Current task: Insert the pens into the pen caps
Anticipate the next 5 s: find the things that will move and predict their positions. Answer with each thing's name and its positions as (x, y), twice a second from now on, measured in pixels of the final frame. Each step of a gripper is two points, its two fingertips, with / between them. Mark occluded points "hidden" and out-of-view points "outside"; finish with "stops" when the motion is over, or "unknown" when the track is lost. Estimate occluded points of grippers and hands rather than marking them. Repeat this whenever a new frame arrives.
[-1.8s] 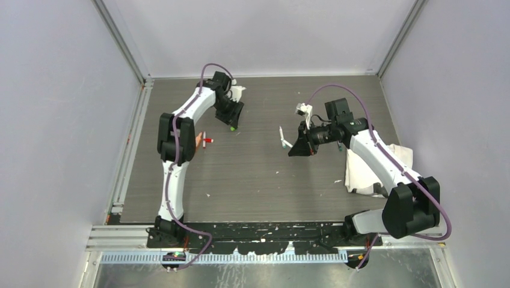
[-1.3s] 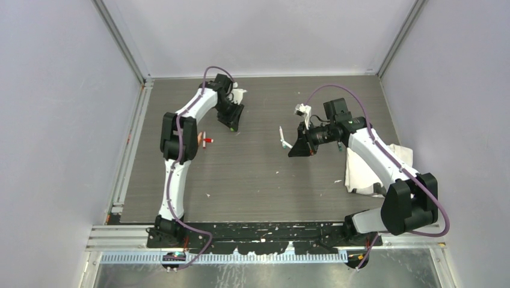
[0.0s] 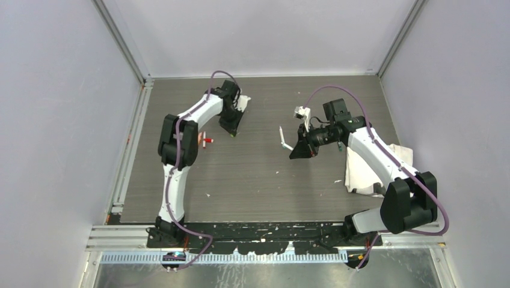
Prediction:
bright green pen cap: (233, 134) (256, 174) (274, 196) (283, 201) (285, 201) (286, 200) (287, 202) (285, 208) stops
white pen with green tip: (292, 149) (300, 171) (302, 185) (300, 190) (298, 192) (298, 193) (298, 195) (297, 201) stops
robot's left gripper: (234, 134)/(235, 135) (257, 181)/(258, 182) (275, 196)/(275, 197) (282, 203)/(283, 203) (283, 203)/(284, 204) (284, 203)/(284, 203) (285, 204)/(285, 204) (286, 207)/(286, 207) (286, 206)/(287, 206) (287, 210)/(288, 210) (286, 191)/(287, 190)
robot's right gripper: (290, 157)/(291, 155) (303, 171)/(303, 168) (302, 184)/(300, 182) (299, 186)/(298, 183) (297, 188)/(296, 185) (297, 189)/(295, 187) (296, 191)/(294, 189) (296, 194)/(294, 193) (298, 195)/(296, 193) (296, 199)/(294, 197) (293, 196)/(291, 194)

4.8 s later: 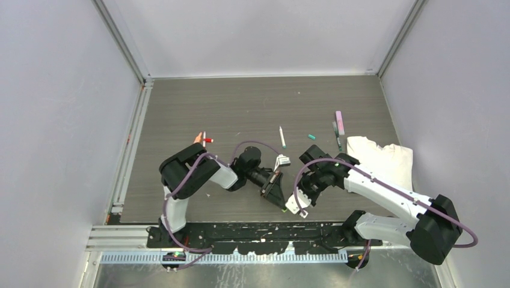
bright green pen cap: (284, 210) (286, 206) (288, 180) (293, 141) (313, 123) (326, 116) (330, 116) (331, 120) (332, 125) stops
white pen with green tip: (294, 204) (296, 200) (300, 178) (303, 147) (318, 132) (329, 125) (333, 125) (333, 130) (334, 134) stops
robot's left gripper: (287, 207)/(287, 206) (281, 181)/(281, 181) (249, 132)/(264, 149) (236, 118)/(255, 135) (239, 125)/(257, 143) (247, 132)/(263, 151) stops
robot's right gripper: (296, 196)/(294, 195) (296, 197)/(294, 195) (302, 181)/(302, 178) (304, 155)/(305, 153) (315, 141)/(316, 141) (325, 132)/(327, 132) (332, 136)/(334, 137) (334, 141)/(336, 141) (333, 141)/(336, 141) (333, 140)/(337, 140) (337, 126)/(342, 126)

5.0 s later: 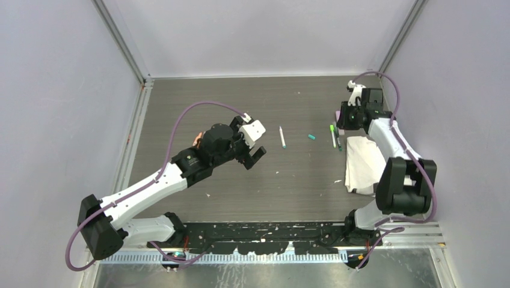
white pen with teal end: (282, 137) (282, 137) (282, 137) (282, 137) (283, 137) (284, 135) (286, 132) (280, 124) (275, 121) (272, 124) (270, 125)
robot's left gripper: (248, 133)/(263, 153) (247, 133)/(262, 153) (245, 133)/(260, 153) (246, 134)/(261, 154) (246, 134)/(260, 154) (246, 134)/(260, 154) (247, 136)/(264, 153) (251, 141)/(266, 140) (260, 128)/(270, 125) (269, 119)/(273, 117) (272, 115)/(273, 115)
robot's right gripper: (337, 125)/(342, 125) (317, 114)/(326, 109) (290, 131)/(298, 127) (280, 139)/(288, 136) (284, 141)/(288, 140) (286, 141)/(289, 140) (292, 135)/(295, 135) (281, 129)/(283, 128) (276, 129)/(277, 128) (271, 134)/(273, 133) (269, 136)/(273, 133)

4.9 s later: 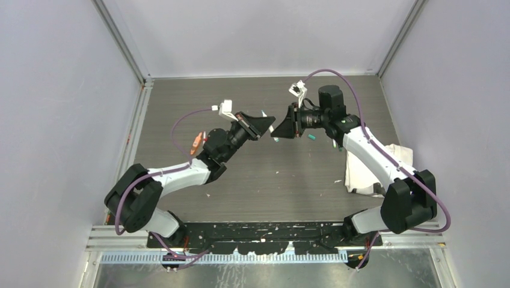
white pen with teal end: (270, 126) (270, 123) (279, 119) (306, 112) (330, 107) (320, 116) (310, 125) (301, 132) (293, 137) (284, 143) (278, 148)
teal pen cap: (312, 137) (312, 137) (312, 137) (312, 137) (312, 137) hidden hidden hidden hidden (280, 155) (277, 157)
robot's left gripper: (271, 117)/(272, 117) (275, 116)/(276, 116) (275, 114)/(276, 113) (259, 122)/(266, 122) (277, 120)/(289, 131) (265, 141)/(275, 144) (256, 142)/(265, 143) (236, 158)/(250, 158) (236, 158)/(248, 158) (238, 167)/(249, 162) (244, 172)/(255, 165)
robot's right gripper: (271, 135)/(273, 133) (266, 136)/(268, 135) (265, 134)/(266, 133) (288, 127)/(289, 126) (326, 119)/(328, 117) (326, 138)/(328, 137) (310, 140)/(312, 139) (311, 136)/(314, 134) (308, 142)/(310, 141) (283, 154)/(286, 153) (273, 158)/(275, 157)

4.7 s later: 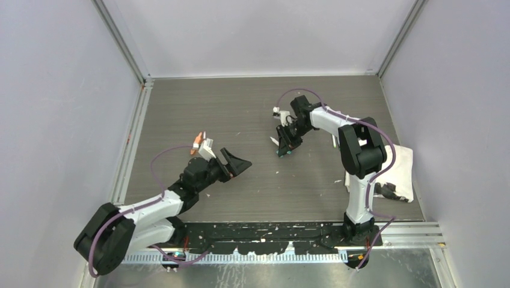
white pen with teal end: (280, 146) (276, 149) (271, 153) (269, 153) (269, 153) (269, 154) (269, 155) (276, 149) (287, 139) (304, 121) (305, 128)
teal pen cap: (280, 155) (275, 159) (270, 162) (268, 163) stops
robot's left gripper: (239, 169)/(250, 162) (248, 171)/(257, 164) (250, 167)/(258, 160) (255, 152)/(260, 145) (259, 150)/(262, 143) (266, 145)/(266, 144) (267, 146)/(268, 145) (268, 147)/(268, 145) (252, 159)/(256, 153) (246, 159)/(260, 149) (250, 163)/(260, 156)
robot's right gripper: (279, 155)/(282, 155) (272, 159)/(274, 159) (270, 162)/(272, 162) (268, 164)/(270, 163) (268, 163)/(270, 162) (267, 164)/(269, 163) (266, 164)/(270, 163) (267, 163)/(269, 162) (284, 147)/(286, 146) (302, 126)/(304, 124) (298, 140)/(299, 138)

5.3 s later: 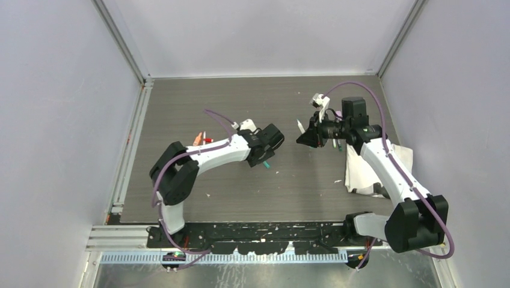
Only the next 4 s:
white pen with teal end: (304, 133) (304, 133) (304, 134) (302, 136) (299, 139) (283, 156) (270, 170) (265, 177) (265, 177)
teal pen cap: (267, 165) (267, 165) (266, 165) (265, 166) (263, 168) (253, 173) (249, 170) (253, 165) (253, 165)
robot's left gripper: (256, 161)/(266, 155) (261, 166)/(268, 162) (262, 167)/(267, 164) (263, 167)/(266, 166) (262, 166)/(265, 165) (253, 171)/(255, 170) (246, 169)/(247, 167) (251, 163)/(252, 161) (250, 164)/(251, 162)
robot's right gripper: (297, 140)/(299, 138) (297, 141)/(299, 139) (297, 141)/(298, 139) (297, 141)/(298, 139) (295, 142)/(296, 141) (279, 162)/(280, 161) (265, 179)/(266, 179) (261, 185)/(262, 185) (261, 185)/(263, 185)

